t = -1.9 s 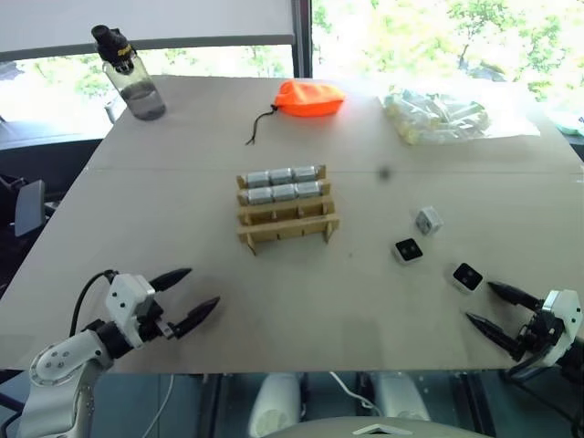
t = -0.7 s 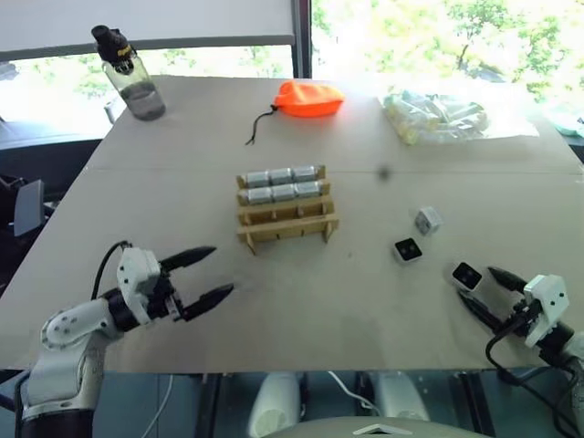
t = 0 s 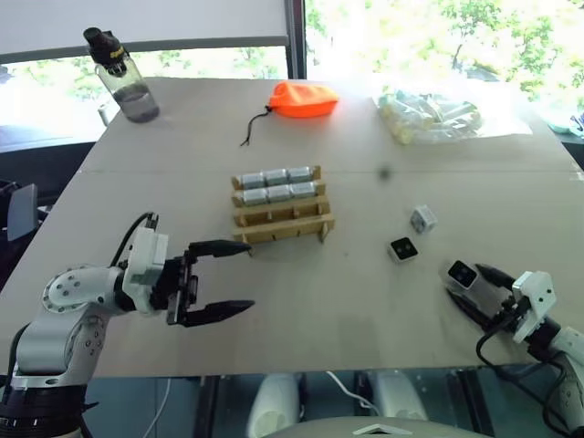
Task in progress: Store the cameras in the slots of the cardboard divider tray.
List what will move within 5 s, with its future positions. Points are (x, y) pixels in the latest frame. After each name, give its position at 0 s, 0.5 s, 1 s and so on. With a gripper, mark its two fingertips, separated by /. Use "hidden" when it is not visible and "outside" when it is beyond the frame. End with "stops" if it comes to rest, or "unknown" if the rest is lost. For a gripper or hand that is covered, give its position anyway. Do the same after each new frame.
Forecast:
small silver cube camera: (461, 276) (455, 275) (434, 262) (342, 246) (304, 237) (294, 236) (287, 241) (271, 226) (255, 211) (250, 203) (258, 208)
left gripper: (252, 246)/(255, 302) (246, 249)/(244, 305) (247, 230)/(254, 279) (273, 215)/(287, 251) (285, 215)/(298, 245) (285, 224)/(297, 253) (284, 230)/(293, 245) (269, 216)/(278, 231) (254, 202)/(263, 217) (250, 193)/(258, 209) (256, 198)/(266, 215)
right gripper: (445, 288)/(474, 264) (445, 285)/(466, 267) (426, 275)/(445, 253) (341, 261)/(345, 230) (310, 250)/(308, 217) (302, 250)/(298, 218) (306, 261)/(301, 229) (338, 281)/(347, 245) (371, 301)/(393, 262) (402, 331)/(427, 285) (411, 344)/(434, 295)

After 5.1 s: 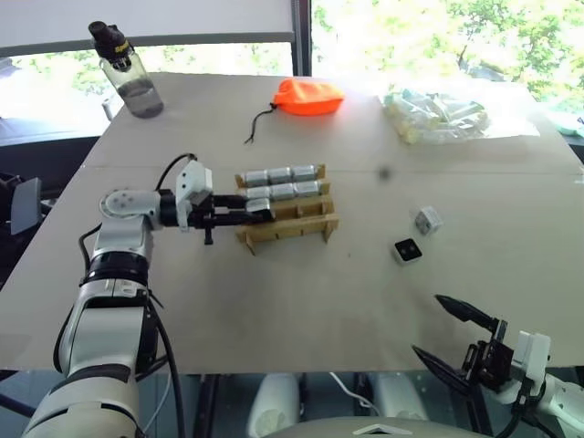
small silver cube camera: (407, 252) (407, 252) (403, 251) (406, 252) (406, 252) (398, 250) (334, 238) (314, 234) (302, 233) (295, 225) (282, 191)
left gripper: (257, 200)/(267, 216) (258, 207)/(262, 226) (255, 185)/(260, 224) (255, 224)/(254, 271) (251, 225)/(248, 276) (250, 224)/(249, 276) (296, 201)/(302, 242) (298, 203)/(305, 235) (295, 218)/(301, 239) (291, 216)/(298, 232) (279, 185)/(288, 200)
right gripper: (412, 345)/(434, 296) (411, 343)/(433, 294) (408, 297)/(442, 268) (382, 259)/(422, 248) (380, 256)/(418, 247) (386, 255)/(408, 244) (330, 255)/(333, 224) (315, 250)/(316, 219) (306, 249)/(304, 219) (308, 262)/(306, 222) (332, 281)/(346, 235)

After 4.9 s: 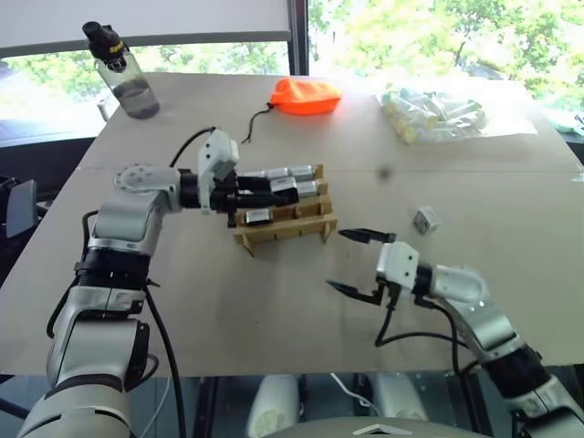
small silver cube camera: (284, 191) (277, 194) (280, 199) (283, 204) (284, 207) (284, 213) stops
small silver cube camera: (426, 220) (428, 221) (427, 220) (426, 220) (425, 220) (425, 220) (425, 220) (427, 220) (427, 220) (425, 220) (409, 218)
left gripper: (280, 184)/(289, 200) (274, 188)/(284, 202) (276, 192)/(287, 206) (279, 196)/(290, 211) (280, 200)/(290, 215) (279, 201)/(284, 220) (283, 177)/(281, 215) (283, 182)/(279, 225) (273, 183)/(277, 221) (269, 182)/(276, 218) (262, 185)/(271, 221)
right gripper: (326, 281)/(338, 232) (355, 280)/(378, 245) (361, 291)/(387, 254) (368, 301)/(396, 263) (370, 307)/(400, 266) (375, 296)/(405, 260) (396, 245)/(434, 228) (406, 218)/(444, 213) (408, 214)/(445, 212) (415, 217)/(439, 213) (405, 217)/(418, 211)

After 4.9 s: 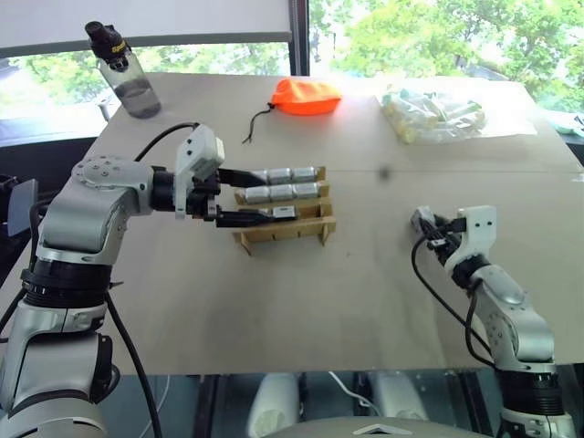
small silver cube camera: (258, 217) (255, 218) (252, 218) (251, 219) (249, 219) stops
small silver cube camera: (285, 214) (282, 215) (279, 215) (277, 216) (276, 217) stops
small silver cube camera: (423, 220) (353, 210) (307, 207) (304, 209) (302, 211) stops
left gripper: (267, 182)/(276, 218) (241, 200)/(254, 233) (219, 214)/(238, 247) (214, 215)/(234, 248) (214, 214)/(234, 247) (218, 216)/(237, 250) (220, 219)/(239, 253) (219, 222)/(238, 255) stops
right gripper: (419, 218)/(433, 214) (352, 212)/(356, 200) (309, 212)/(306, 194) (304, 215)/(303, 196) (302, 222)/(301, 194) (304, 229)/(303, 187) (306, 225)/(306, 182) (305, 220)/(304, 194) (305, 214)/(304, 199) (306, 215)/(305, 197) (307, 223)/(305, 195)

